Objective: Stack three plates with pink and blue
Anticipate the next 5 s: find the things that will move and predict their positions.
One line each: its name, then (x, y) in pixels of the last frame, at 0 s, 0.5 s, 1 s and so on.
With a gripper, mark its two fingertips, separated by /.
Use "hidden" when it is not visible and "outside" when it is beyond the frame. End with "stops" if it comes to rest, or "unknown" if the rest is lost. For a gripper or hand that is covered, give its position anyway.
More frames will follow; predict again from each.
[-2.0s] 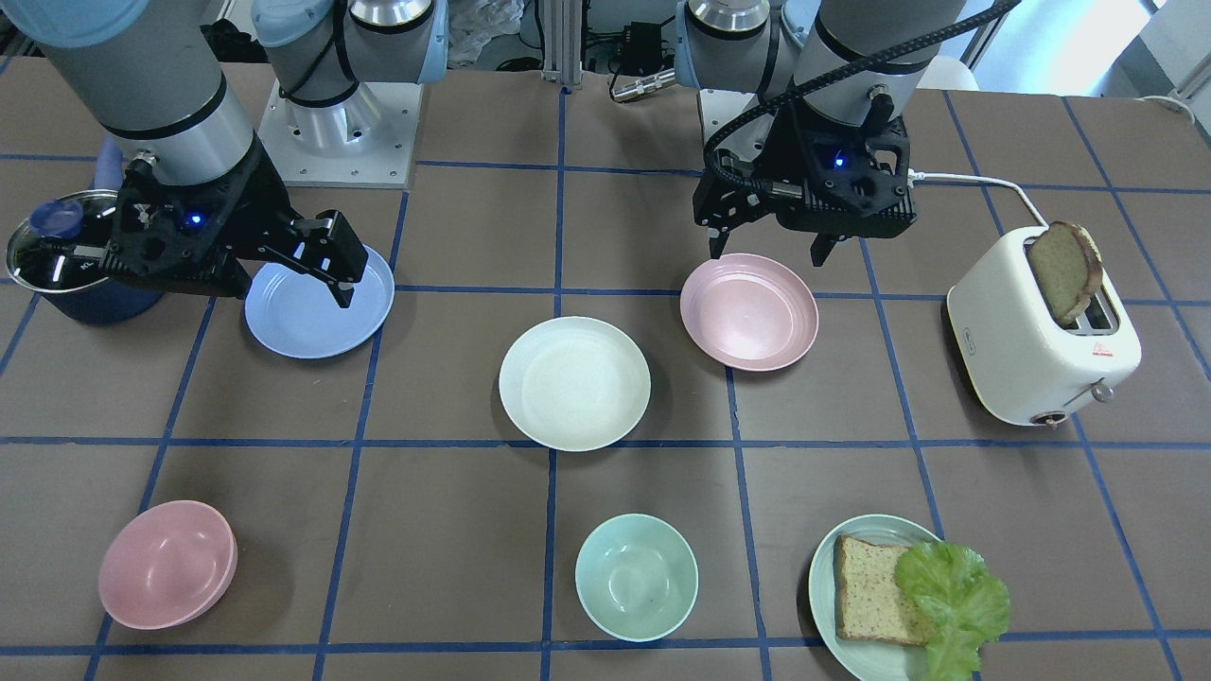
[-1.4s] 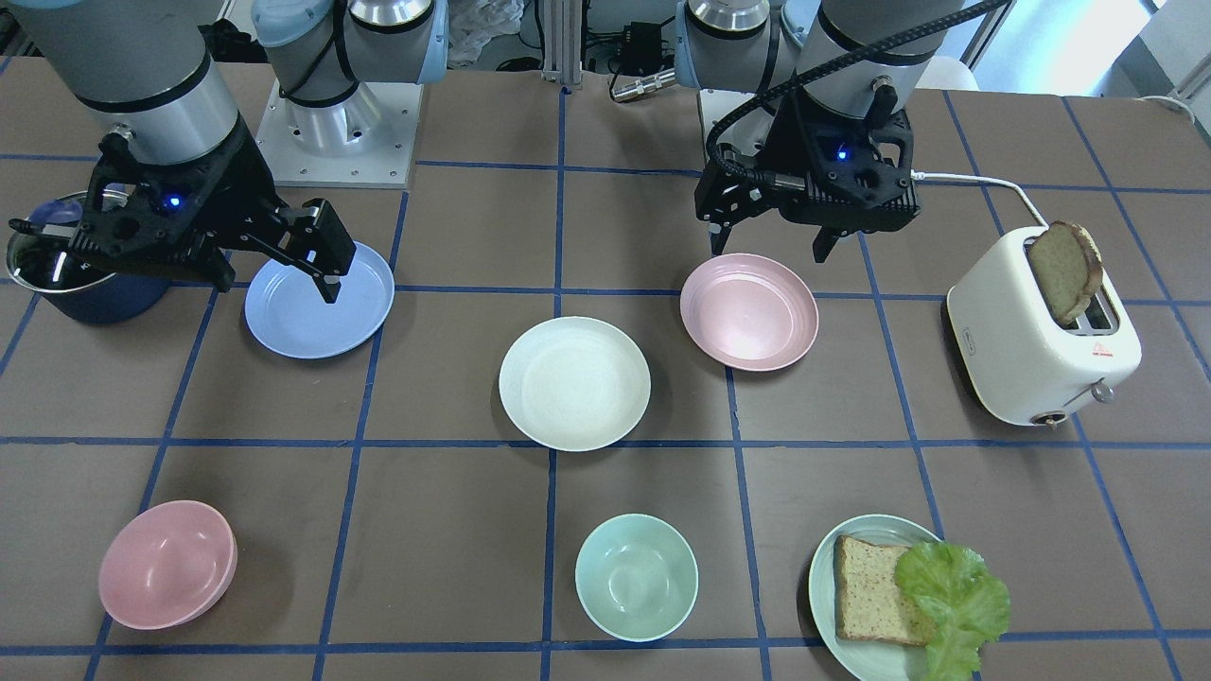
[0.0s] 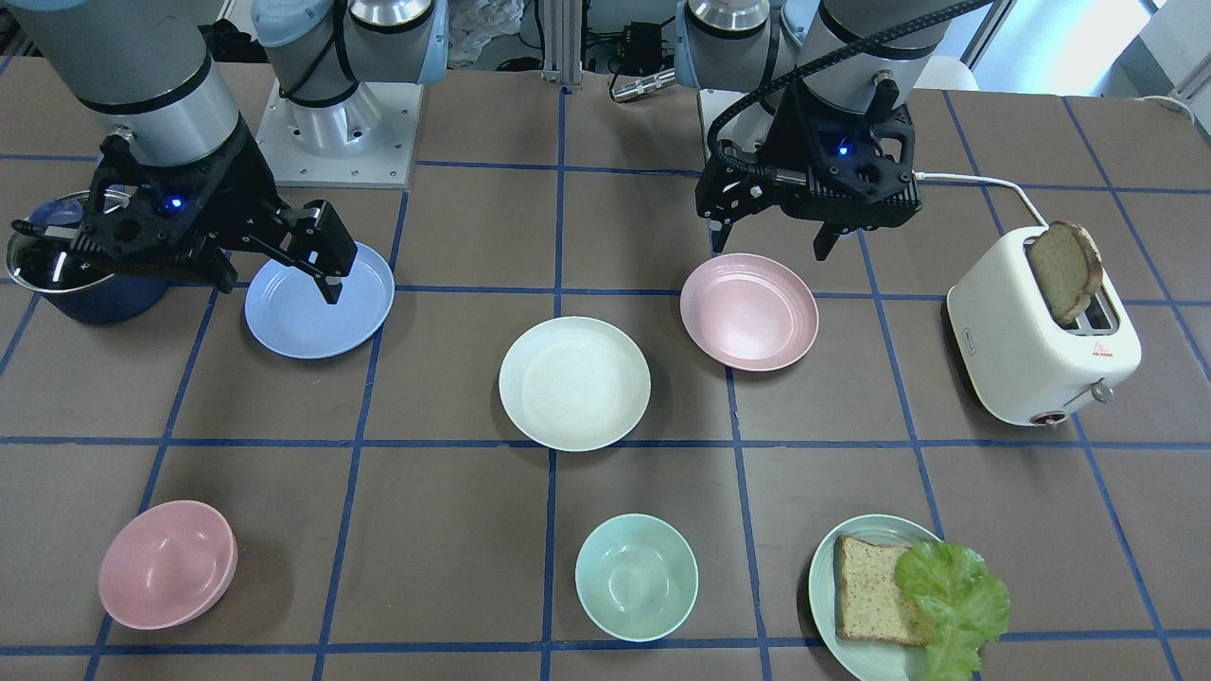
robot's right gripper: (333, 295)/(238, 285) (332, 295)/(237, 285) (332, 295)/(237, 285) (334, 297)/(241, 287) (327, 298)/(234, 288) (300, 293)/(211, 282) (298, 285)/(211, 274) (272, 282)/(190, 276) (253, 282)/(178, 279) (251, 286)/(181, 284) (263, 281)/(201, 279)

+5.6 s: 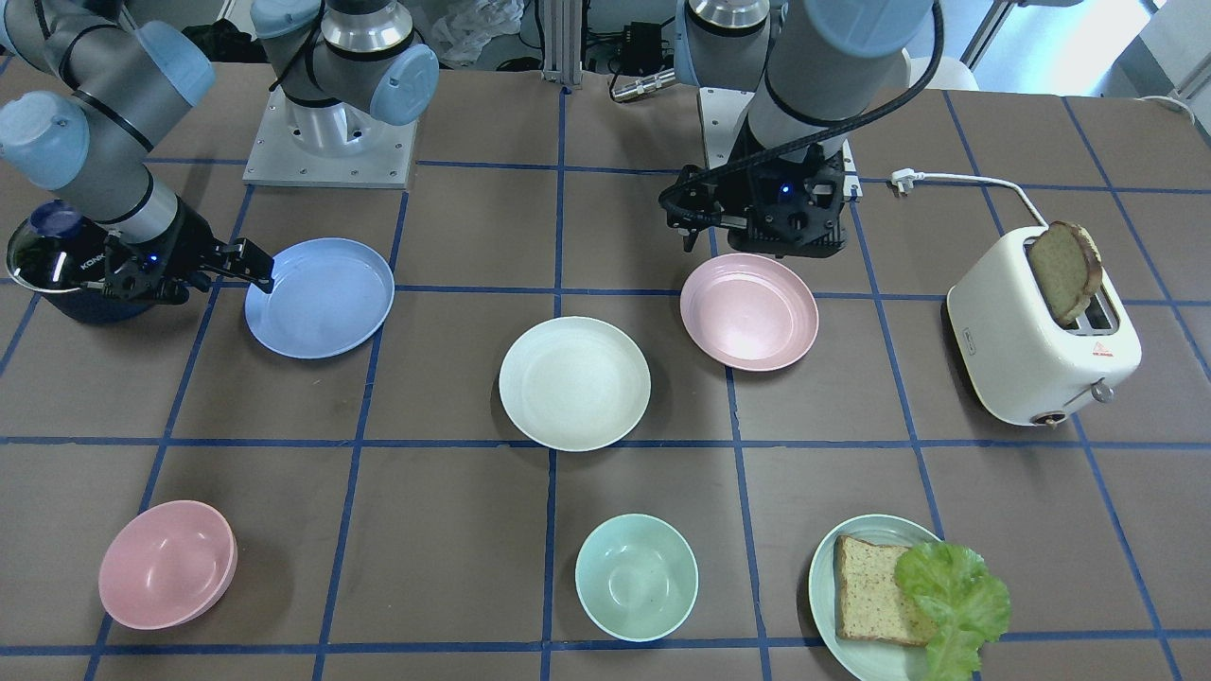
blue plate: (320, 297) (320, 297) (320, 297) (320, 297) (319, 300) (318, 304) (318, 306) (312, 305) (302, 307) stops
pink plate: (749, 312) (749, 312) (749, 312) (749, 312) (742, 322) (734, 333) (716, 344) (644, 355) (586, 366) (580, 374) (575, 382)
robot's left gripper: (774, 251)/(691, 245) (720, 277)/(650, 272) (713, 298)/(653, 294) (698, 299)/(663, 296) (686, 302)/(678, 301) (680, 311)/(678, 311) (646, 323)/(643, 323) (566, 325)/(563, 324) (513, 339)/(510, 338) (511, 352)/(507, 351) (542, 337)/(498, 330)
robot's right gripper: (270, 287)/(211, 286) (271, 297)/(220, 296) (274, 301)/(227, 300) (274, 300)/(244, 299) (266, 300)/(261, 300) (263, 301)/(259, 301) (256, 300)/(252, 300) (249, 297)/(247, 296) (234, 296)/(231, 296) (228, 296)/(225, 296) (218, 293)/(216, 293)

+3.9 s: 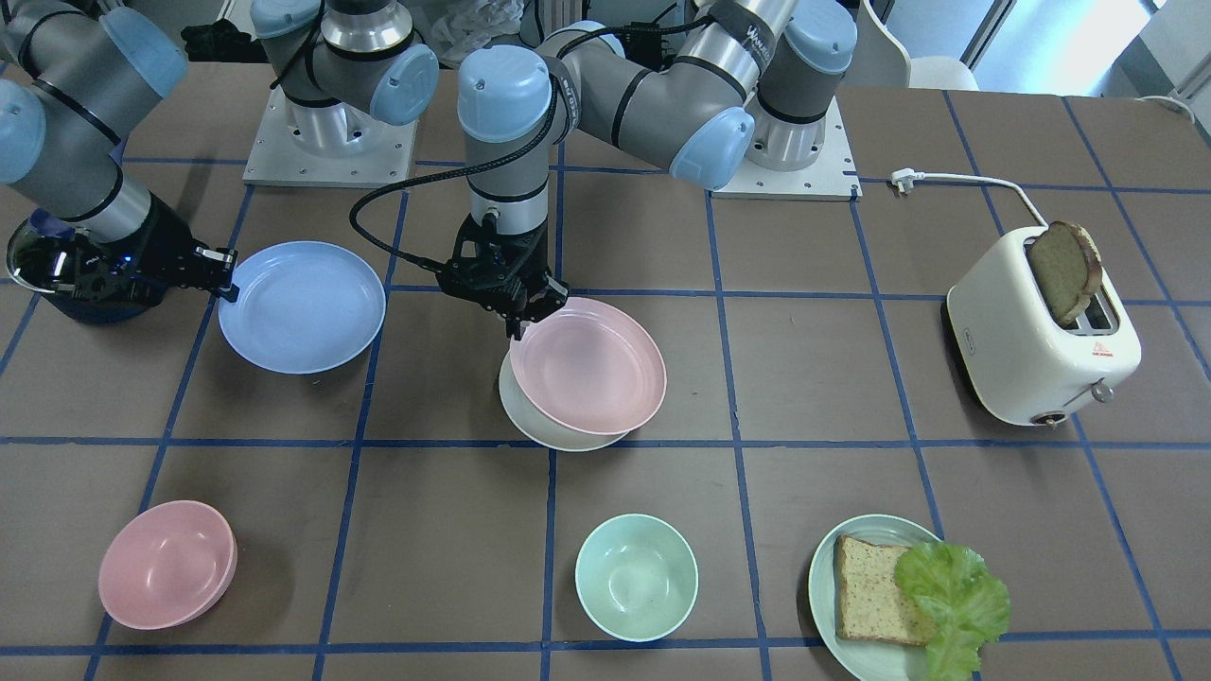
blue plate: (303, 306) (299, 307) (295, 308) (346, 321) (455, 347) (517, 363) (540, 371) (563, 378) (575, 383) stops
robot's left gripper: (519, 335)/(516, 334) (509, 350)/(507, 349) (533, 343)/(499, 338) (608, 309)/(533, 303) (688, 243)/(607, 242) (755, 224)/(671, 225) (771, 231)/(686, 229) (772, 232)/(686, 230) (792, 235)/(705, 235) (803, 237)/(716, 237) (804, 237)/(718, 238)
robot's right gripper: (236, 296)/(233, 296) (228, 297)/(225, 297) (219, 294)/(216, 294) (261, 297)/(258, 297) (386, 316)/(383, 315) (479, 354)/(476, 354) (503, 362)/(499, 362) (504, 366)/(501, 366) (505, 365)/(502, 364) (506, 362)/(501, 362) (512, 378)/(466, 378)

